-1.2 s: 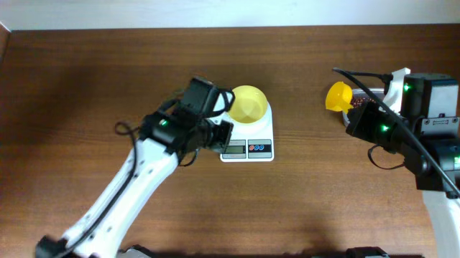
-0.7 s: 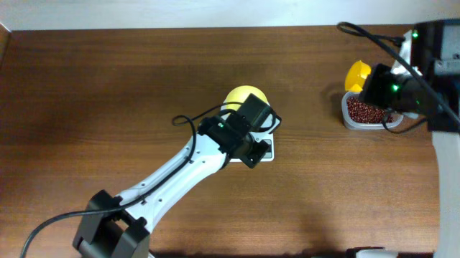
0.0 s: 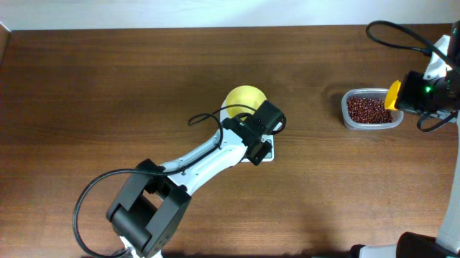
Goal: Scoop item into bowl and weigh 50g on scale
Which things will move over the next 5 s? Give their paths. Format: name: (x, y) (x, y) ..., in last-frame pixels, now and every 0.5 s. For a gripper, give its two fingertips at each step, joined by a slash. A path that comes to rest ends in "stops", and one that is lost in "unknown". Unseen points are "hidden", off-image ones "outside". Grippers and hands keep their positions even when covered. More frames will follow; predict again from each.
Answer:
yellow measuring scoop: (395, 96) (391, 99) (383, 105) (376, 108) (368, 109) (371, 110) (381, 104) (390, 102) stops
robot's right gripper: (405, 101)/(405, 101) (401, 107)/(401, 107) (388, 101)/(388, 101) (382, 106)/(382, 106) (380, 113)/(381, 113) (384, 123)/(384, 123) (401, 116)/(401, 116) (408, 117)/(408, 117) stops

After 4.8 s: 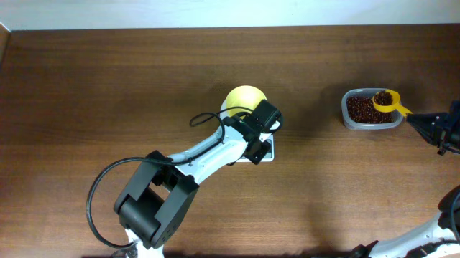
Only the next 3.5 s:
yellow measuring scoop: (390, 102) (390, 102) (390, 102) (389, 103) (388, 103) (382, 104) (325, 99) (326, 81)
robot's left gripper: (253, 147)/(253, 147) (252, 148)/(252, 148) (252, 149)/(252, 149) (255, 135)/(255, 135) (151, 107)/(151, 107) (91, 103)/(129, 95) (76, 108)/(114, 97) (76, 108)/(114, 97)
robot's right gripper: (408, 117)/(408, 117) (408, 117)/(408, 117) (408, 117)/(408, 117) (408, 117)/(408, 117) (407, 118)/(407, 119) (403, 120)/(403, 120) (351, 112)/(351, 112) (350, 97)/(350, 97)

